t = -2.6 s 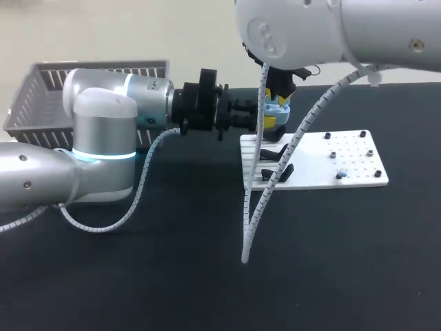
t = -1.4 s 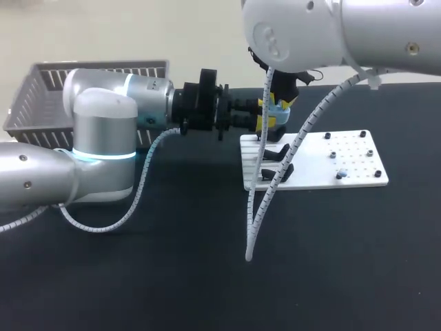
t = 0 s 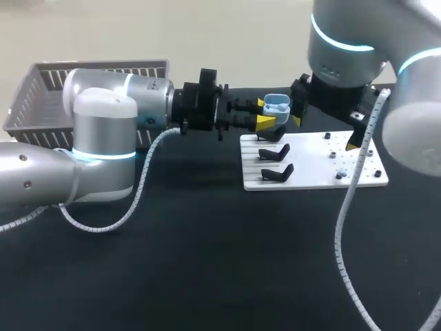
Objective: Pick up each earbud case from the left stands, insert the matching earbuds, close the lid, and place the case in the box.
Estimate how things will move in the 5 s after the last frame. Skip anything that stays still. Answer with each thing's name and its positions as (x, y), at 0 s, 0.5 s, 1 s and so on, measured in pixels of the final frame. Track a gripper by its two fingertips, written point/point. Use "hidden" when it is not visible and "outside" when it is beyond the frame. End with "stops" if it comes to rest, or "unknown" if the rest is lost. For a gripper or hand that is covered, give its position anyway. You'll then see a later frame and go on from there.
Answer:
light blue earbud: (342, 173) (342, 173) (342, 173) (342, 173) (342, 173) (342, 173) (342, 173) (342, 173) (342, 169) (342, 158) (342, 147)
robot's right gripper: (305, 125)/(348, 148) (310, 128)/(354, 150) (318, 162)/(361, 172) (333, 168)/(353, 173) (336, 168)/(351, 174) (339, 172)/(354, 179) (337, 173)/(349, 179) (338, 174)/(349, 180) (340, 175)/(348, 178) (341, 159)/(350, 161) (338, 146)/(347, 147)

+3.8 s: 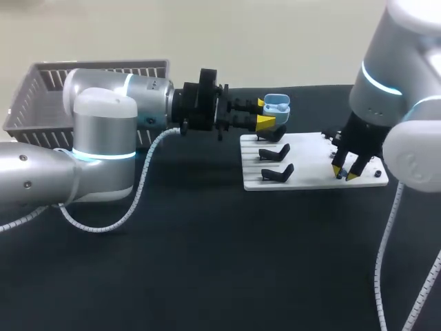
light blue earbud: (342, 173) (342, 162) (342, 151) (342, 140) (328, 126) (303, 110) (286, 103) (277, 98) (272, 98) stops
robot's right gripper: (340, 175)/(347, 179) (340, 167)/(348, 170) (338, 147)/(347, 149) (337, 143)/(347, 144) (325, 127)/(335, 127) (293, 112)/(303, 111) (281, 106)/(290, 104) (274, 101)/(283, 99) (270, 102)/(279, 100) stops

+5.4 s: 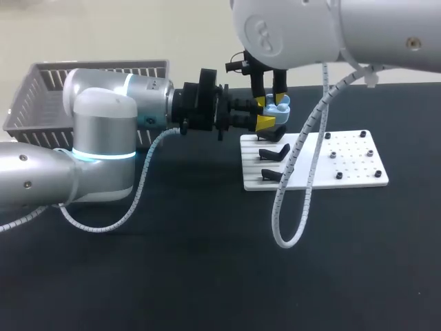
light blue earbud case: (276, 110) (276, 110) (276, 110) (276, 110) (276, 110) (276, 110) (276, 110) (276, 110) (276, 112) (276, 113) (256, 94)
robot's left gripper: (274, 111)/(274, 121) (274, 111)/(274, 121) (274, 111)/(274, 122) (275, 112)/(274, 122) (274, 111)/(274, 121) (274, 111)/(274, 121) (274, 111)/(274, 121) (274, 111)/(274, 121) (274, 111)/(274, 122) (274, 111)/(274, 121) (257, 96)/(258, 106)
robot's right gripper: (267, 104)/(275, 103) (269, 104)/(277, 103) (269, 106)/(277, 104) (268, 106)/(278, 105) (254, 101)/(294, 96) (273, 68)/(320, 72) (286, 79)/(331, 85) (284, 94)/(328, 97) (282, 100)/(327, 102) (288, 73)/(338, 76) (309, 89)/(360, 88)

